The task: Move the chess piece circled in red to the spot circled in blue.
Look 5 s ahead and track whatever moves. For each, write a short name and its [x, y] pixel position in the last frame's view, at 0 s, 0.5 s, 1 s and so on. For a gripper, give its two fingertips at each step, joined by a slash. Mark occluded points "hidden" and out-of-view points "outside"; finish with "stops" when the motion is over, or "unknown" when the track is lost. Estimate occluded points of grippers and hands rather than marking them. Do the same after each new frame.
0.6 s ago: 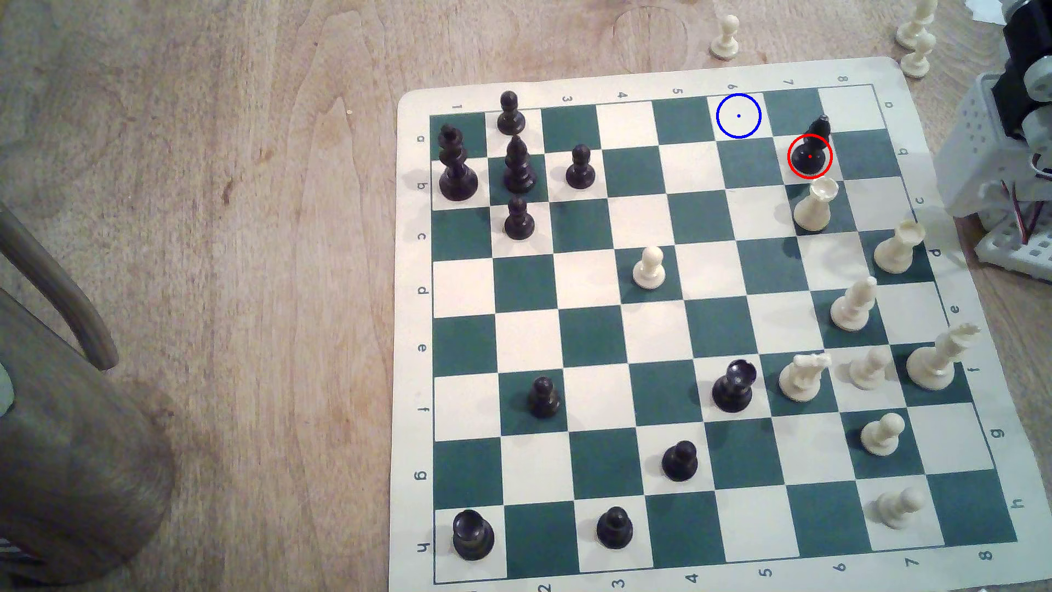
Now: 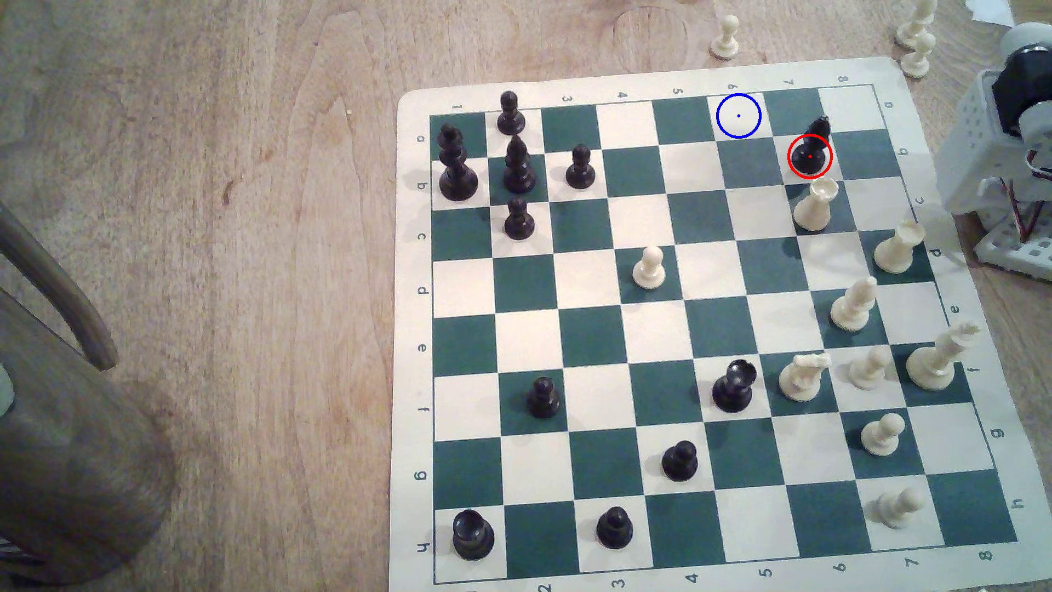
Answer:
gripper: outside outside outside [841, 71]/[847, 42] [835, 124]/[841, 102] [857, 147]/[861, 129] [846, 151]/[852, 131] [833, 156]/[841, 131] [811, 159]/[820, 135] [801, 153]/[811, 127] [800, 150]/[804, 140]

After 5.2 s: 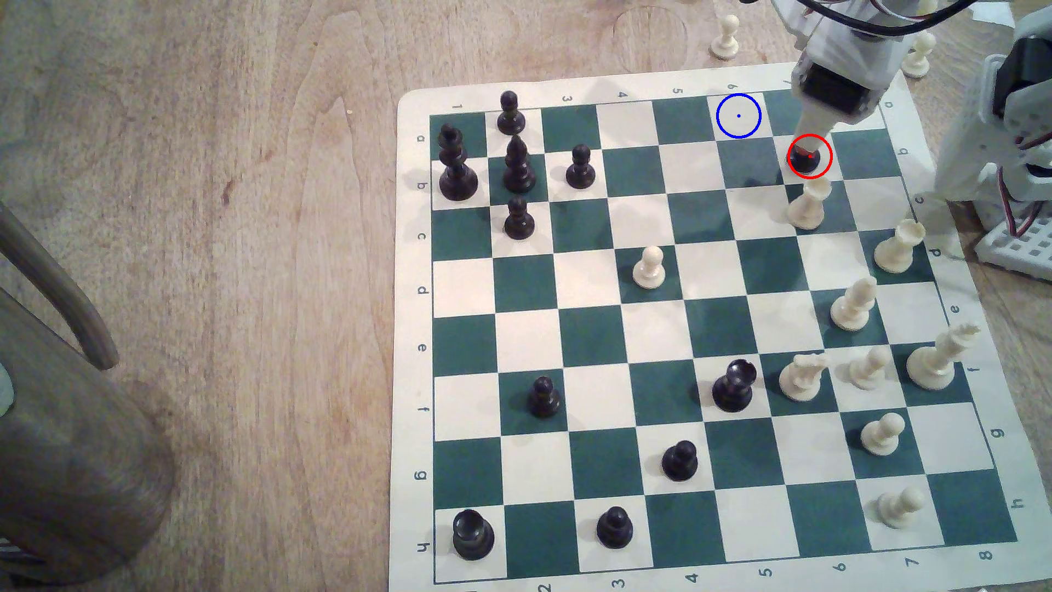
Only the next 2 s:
black bishop: [807, 150] [810, 107] [740, 84] [741, 93] [742, 102]
gripper: [800, 150]/[804, 140] [804, 107]/[808, 96] [731, 87]/[736, 77] [729, 109]/[733, 99] [724, 104]/[730, 93]

